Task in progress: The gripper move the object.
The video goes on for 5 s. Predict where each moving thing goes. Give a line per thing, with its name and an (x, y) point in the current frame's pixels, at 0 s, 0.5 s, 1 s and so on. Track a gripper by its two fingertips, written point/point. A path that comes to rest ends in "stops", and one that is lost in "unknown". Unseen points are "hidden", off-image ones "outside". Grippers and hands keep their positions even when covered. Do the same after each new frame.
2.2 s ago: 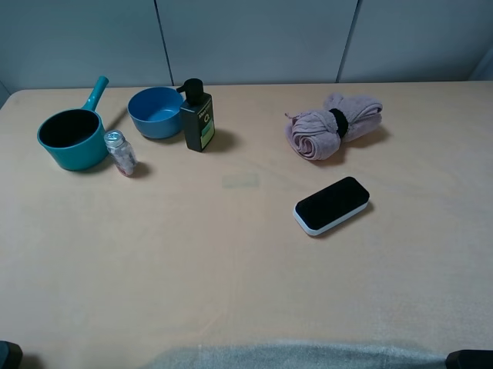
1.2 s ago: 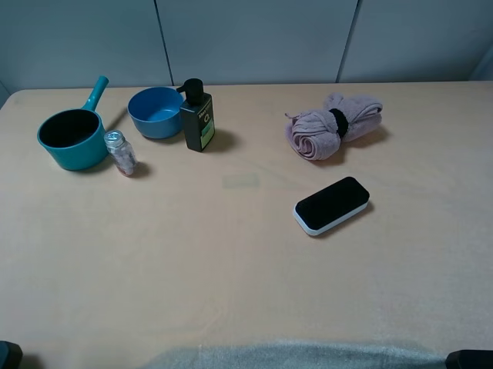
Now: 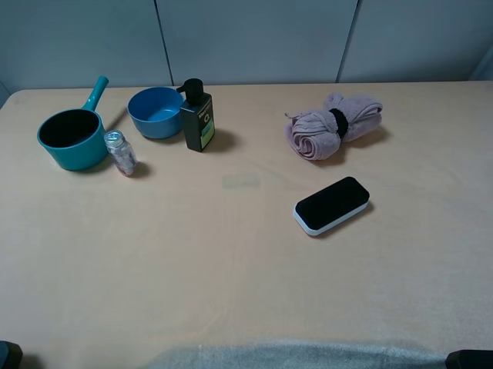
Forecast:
black robot gripper: outside outside outside outside (434, 139)/(484, 155) (374, 163)/(436, 167) (331, 190)/(387, 179) (326, 199)/(386, 199) (322, 208)/(384, 220) (310, 200)/(366, 218) (297, 193)/(348, 217)

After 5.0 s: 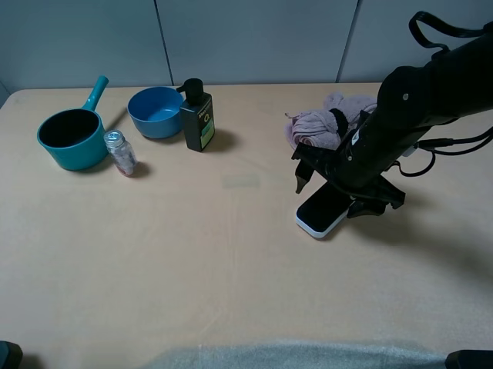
black and white board eraser: (329, 206) (328, 206) (328, 206) (328, 206) (328, 206) (328, 206) (328, 207) (332, 197) (338, 181) (347, 169) (357, 156)
black robot gripper: (297, 193)/(348, 217) (298, 193)/(349, 216) (299, 196)/(350, 217) (301, 202)/(350, 222) (304, 203)/(347, 219) (307, 203)/(345, 217) (309, 203)/(345, 216) (312, 195)/(349, 205) (318, 181)/(356, 188) (325, 172)/(367, 176) (335, 158)/(380, 162)

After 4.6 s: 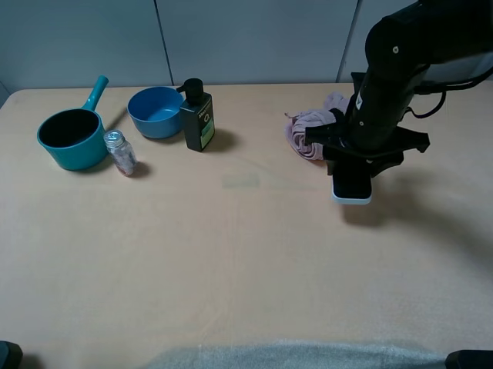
black and white board eraser: (350, 171) (359, 152) (364, 141) (358, 99) (347, 84) (311, 83) (280, 90) (275, 105) (269, 116) (265, 129) (265, 137)
black robot gripper: (329, 175)/(371, 178) (337, 154)/(382, 158) (343, 144)/(387, 148) (335, 99)/(383, 102) (323, 84)/(371, 85) (289, 85)/(333, 85) (260, 94)/(300, 91) (255, 110)/(294, 106) (249, 122)/(286, 117) (246, 135)/(282, 130) (246, 143)/(282, 137)

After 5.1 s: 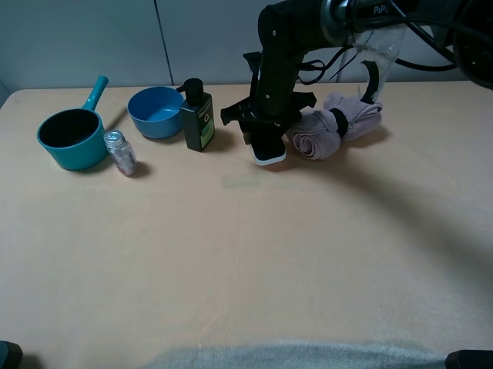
black robot gripper: (246, 144)/(282, 138) (246, 150)/(283, 143) (244, 150)/(282, 141) (242, 150)/(281, 139) (240, 139)/(282, 128) (238, 126)/(283, 115) (245, 80)/(297, 71) (270, 9)/(330, 3) outside outside outside

